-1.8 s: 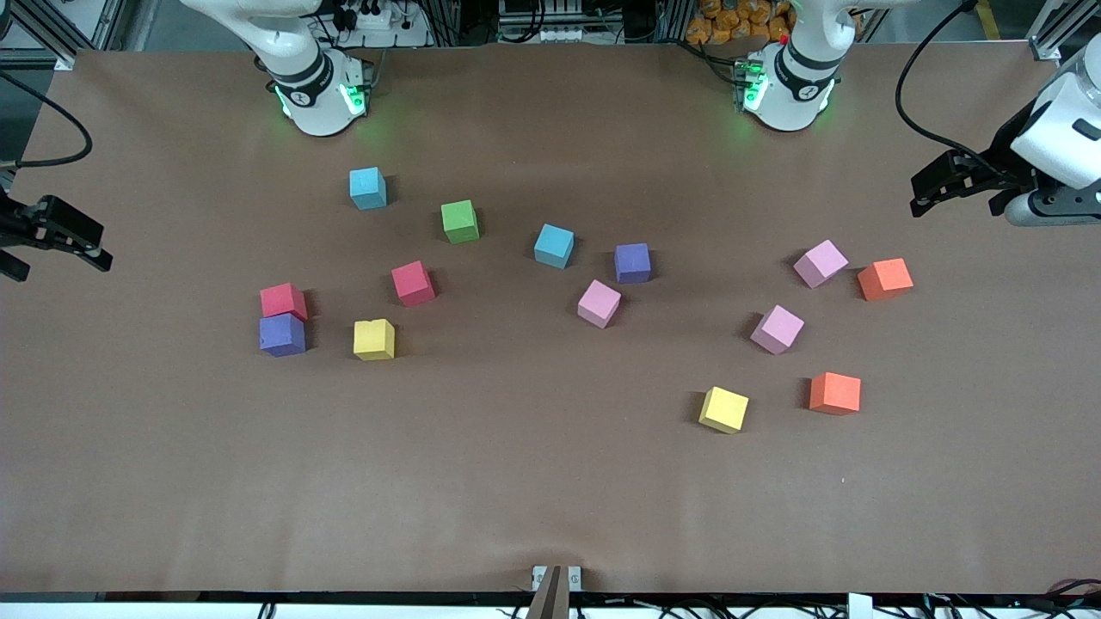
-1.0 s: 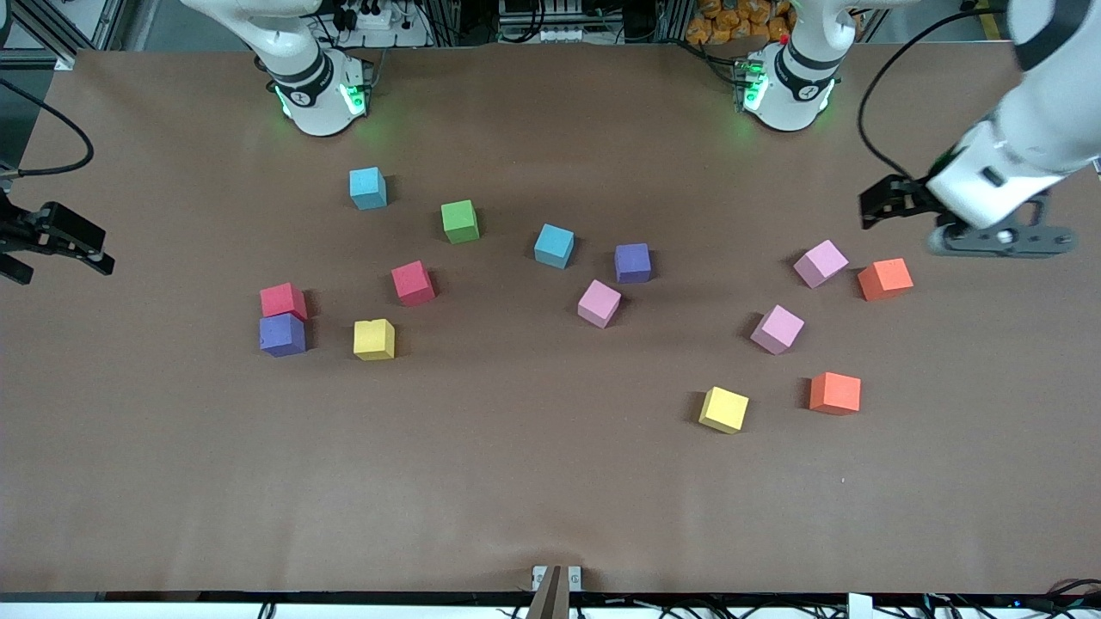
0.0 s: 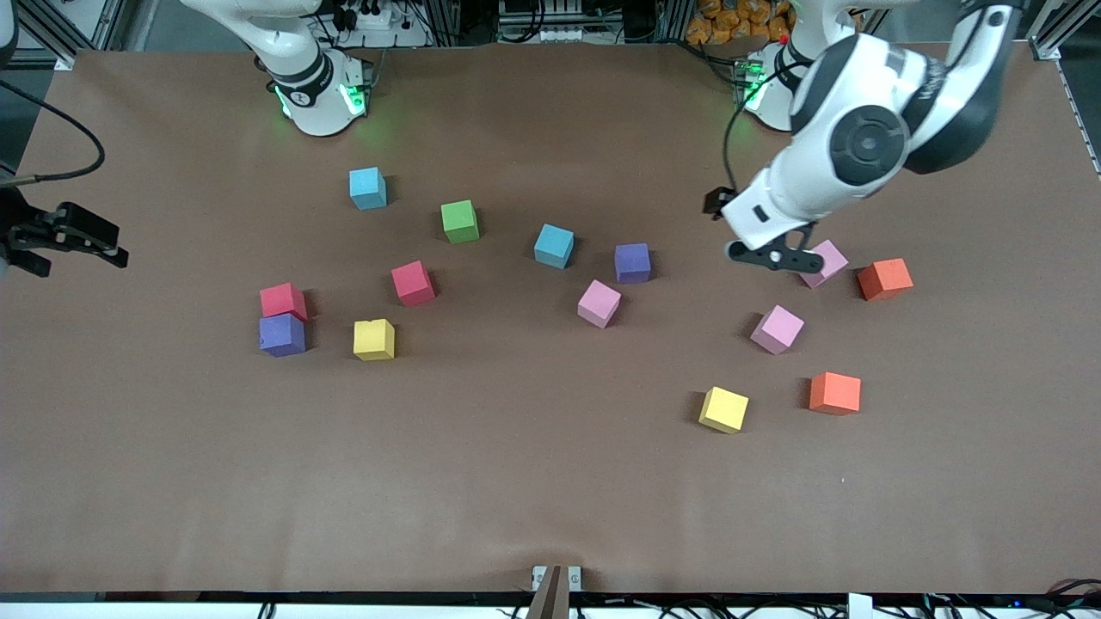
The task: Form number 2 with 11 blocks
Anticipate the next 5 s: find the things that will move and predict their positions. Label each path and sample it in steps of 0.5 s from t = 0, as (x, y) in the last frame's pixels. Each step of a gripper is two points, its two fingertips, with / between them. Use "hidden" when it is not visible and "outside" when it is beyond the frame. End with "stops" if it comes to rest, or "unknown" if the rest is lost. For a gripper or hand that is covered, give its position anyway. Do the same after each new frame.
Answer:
light blue cube: (554, 246) (554, 246) (554, 246) (554, 246) (554, 246) (554, 246) (554, 246) (553, 246) (551, 250) (536, 231) hidden
robot's left gripper: (714, 216)/(769, 224) (634, 211)/(682, 198) (585, 217)/(622, 187) (558, 232)/(583, 196) (554, 247)/(575, 211) (551, 259)/(570, 222) (549, 259)/(566, 222) (548, 264)/(564, 228) (546, 265)/(560, 240) (524, 241)/(542, 227) (518, 192)/(541, 186)
robot's right gripper: (54, 270)/(125, 261) (101, 271)/(166, 261) (127, 276)/(191, 265) (178, 269)/(238, 254) (220, 265)/(276, 252) (269, 263)/(322, 250) (346, 240)/(396, 226) (367, 238)/(414, 224) (382, 207)/(428, 197) (403, 208)/(446, 198) (379, 228)/(422, 219)

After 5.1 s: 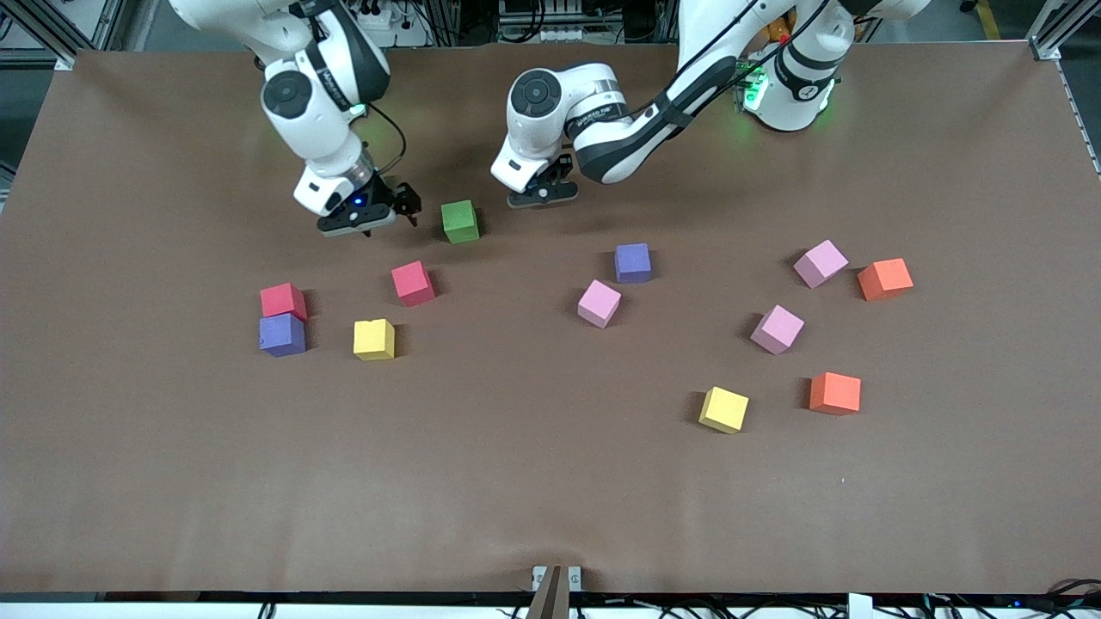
robot's left gripper: (522, 187)/(545, 183) (537, 177)/(560, 181) (535, 168)/(559, 170) (540, 176)/(564, 176) (542, 181)/(565, 180) (540, 180)/(567, 181) (534, 185)/(575, 184) (556, 190)/(602, 183) (594, 222)/(640, 217) (610, 256)/(655, 249) (610, 267)/(653, 260)
robot's right gripper: (371, 232)/(414, 223) (358, 237)/(401, 226) (374, 224)/(416, 214) (382, 220)/(424, 210) (391, 217)/(433, 207) (391, 217)/(432, 207) (391, 218)/(433, 207) (410, 216)/(451, 206) (428, 214)/(469, 206) (434, 219)/(473, 212) (440, 217)/(477, 210)

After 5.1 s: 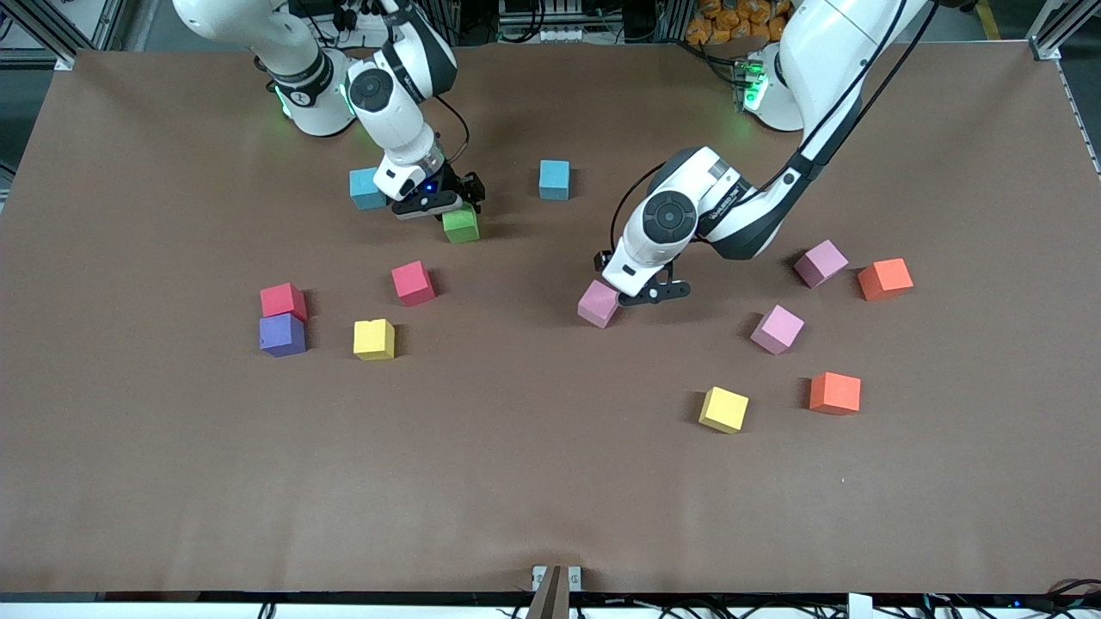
green cube: (459, 220) (465, 223) (472, 216) (483, 196) (492, 184) (502, 182) (508, 176) (512, 172) (516, 169) (517, 176) (520, 177)
purple cube: hidden hidden hidden hidden hidden hidden (618, 208) (618, 200) (608, 195) (603, 189) (597, 185)
robot's left gripper: (609, 267)/(653, 259) (614, 265)/(657, 259) (615, 266)/(654, 260) (619, 267)/(648, 262) (617, 270)/(643, 260) (610, 254)/(632, 237) (613, 222)/(629, 203) (615, 211)/(626, 190) (606, 205)/(611, 183) (603, 199)/(605, 176) (596, 195)/(596, 171)
robot's right gripper: (441, 217)/(477, 210) (450, 222)/(476, 216) (458, 213)/(481, 208) (473, 186)/(494, 184) (480, 179)/(501, 178) (489, 179)/(510, 178) (497, 171)/(517, 171) (500, 167)/(520, 167) (504, 163)/(524, 163) (505, 171)/(525, 171) (508, 172)/(528, 172)

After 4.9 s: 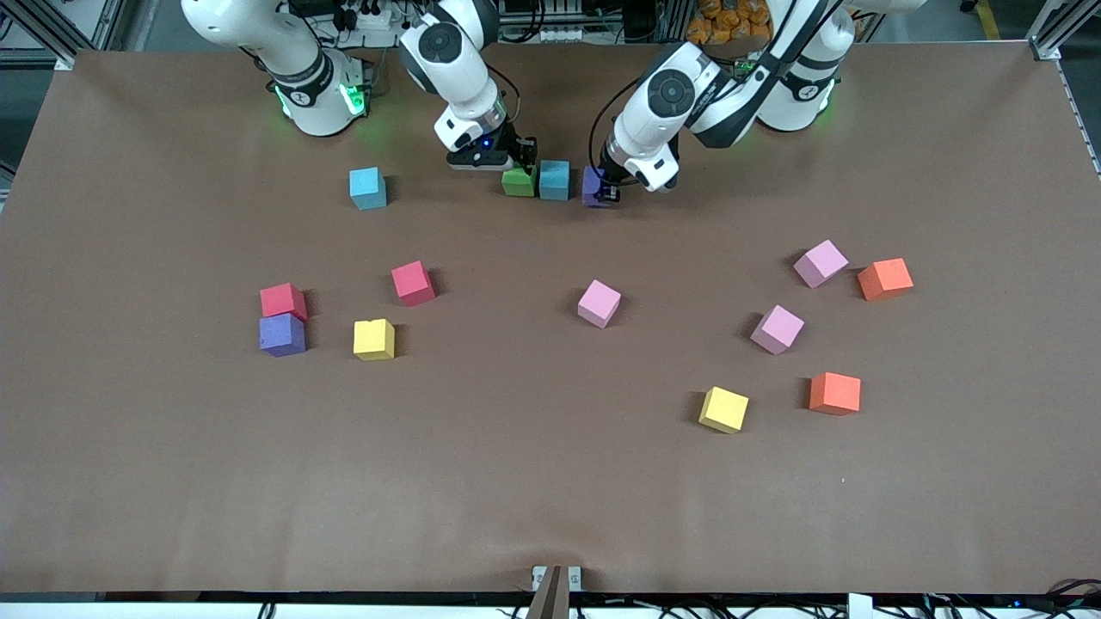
robot's left gripper: (599, 197)/(600, 174) (590, 189)/(590, 166) (590, 189)/(590, 166) (588, 190)/(588, 167) (585, 191)/(585, 168) (585, 192)/(585, 167) (586, 198)/(586, 158) (588, 193)/(590, 152) (610, 204)/(618, 164) (640, 240)/(652, 198) (646, 277)/(665, 237)
robot's right gripper: (507, 172)/(528, 172) (508, 172)/(529, 172) (509, 173)/(530, 171) (501, 186)/(522, 180) (492, 185)/(511, 174) (499, 172)/(515, 157) (498, 179)/(511, 161) stops

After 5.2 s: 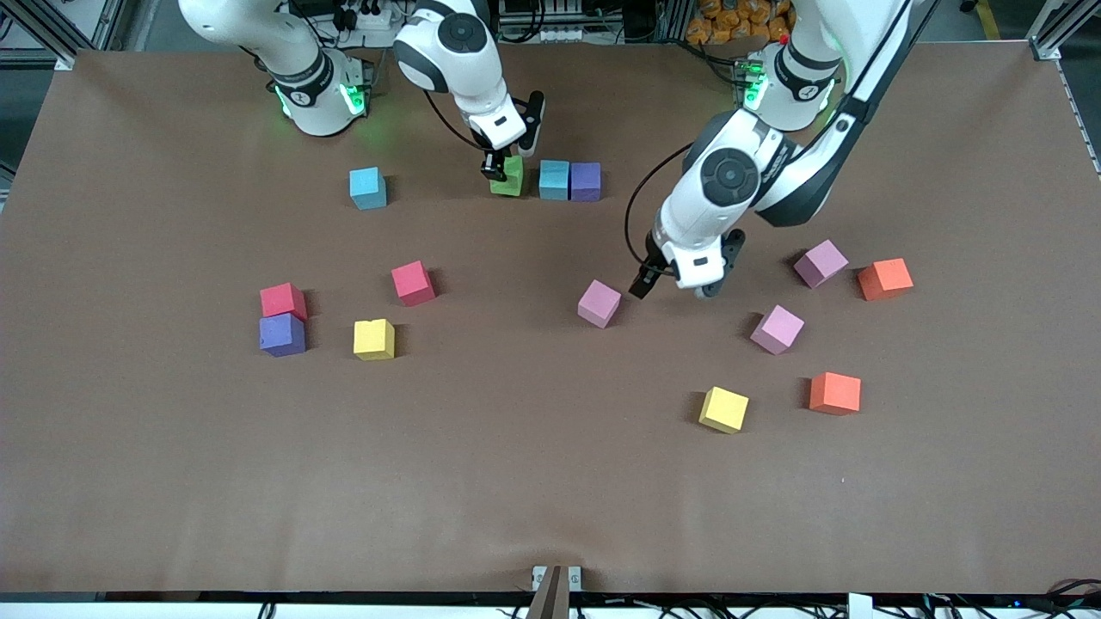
robot's left gripper: (637, 289)/(658, 249) (640, 314)/(659, 272) (627, 314)/(644, 272) (608, 316)/(625, 275) (601, 320)/(618, 280) (597, 322)/(614, 282) (596, 325)/(613, 285) (587, 325)/(605, 287) (587, 318)/(603, 298) (569, 279)/(592, 268) (573, 239)/(598, 233)
robot's right gripper: (502, 179)/(506, 160) (508, 177)/(511, 158) (513, 179)/(517, 160) (518, 182)/(522, 163) (517, 186)/(523, 157) (520, 189)/(526, 158) (471, 190)/(490, 149) (365, 237)/(398, 192) (303, 272)/(343, 232) (318, 292)/(356, 257) (332, 321)/(371, 291)

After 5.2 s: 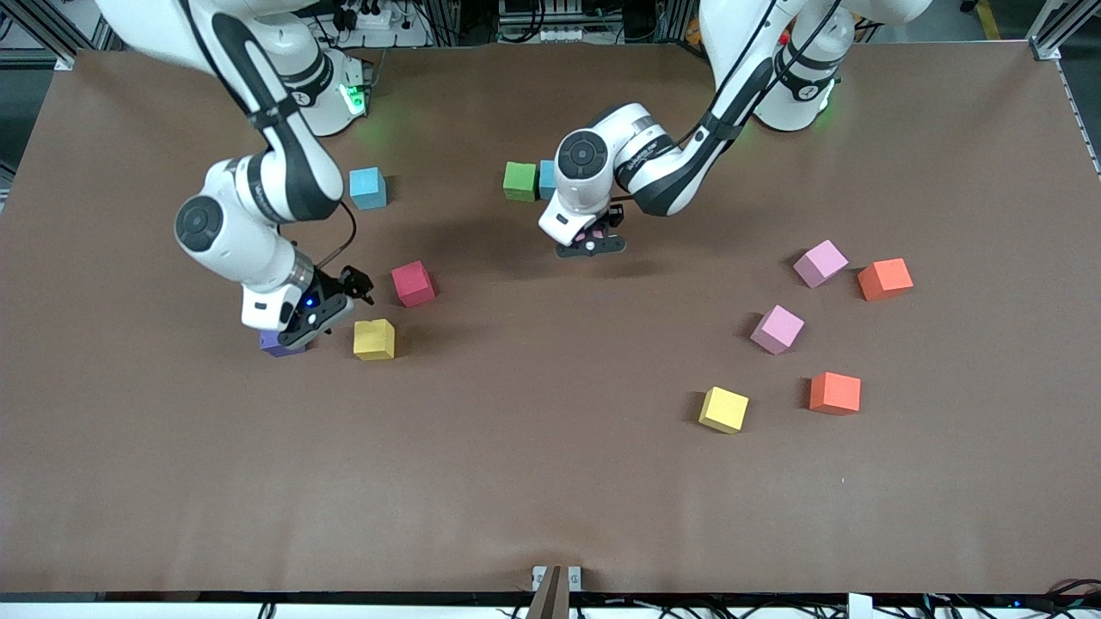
yellow cube: (373, 339) (373, 339) (373, 339) (373, 339) (370, 340) (363, 342) (374, 332) (408, 302) (426, 286) stops
robot's left gripper: (573, 233)/(598, 229) (569, 222)/(594, 221) (573, 220)/(597, 218) (570, 221)/(595, 217) (574, 218)/(599, 214) (570, 217)/(594, 214) (571, 216)/(595, 214) (572, 214)/(596, 212) (570, 210)/(595, 208) (565, 208)/(602, 206) (564, 214)/(606, 209)
robot's right gripper: (329, 329)/(369, 302) (344, 345)/(384, 325) (350, 347)/(390, 331) (353, 355)/(393, 340) (354, 356)/(387, 344) (343, 354)/(378, 343) (357, 344)/(384, 337) (385, 311)/(413, 305) (409, 296)/(437, 292) stops

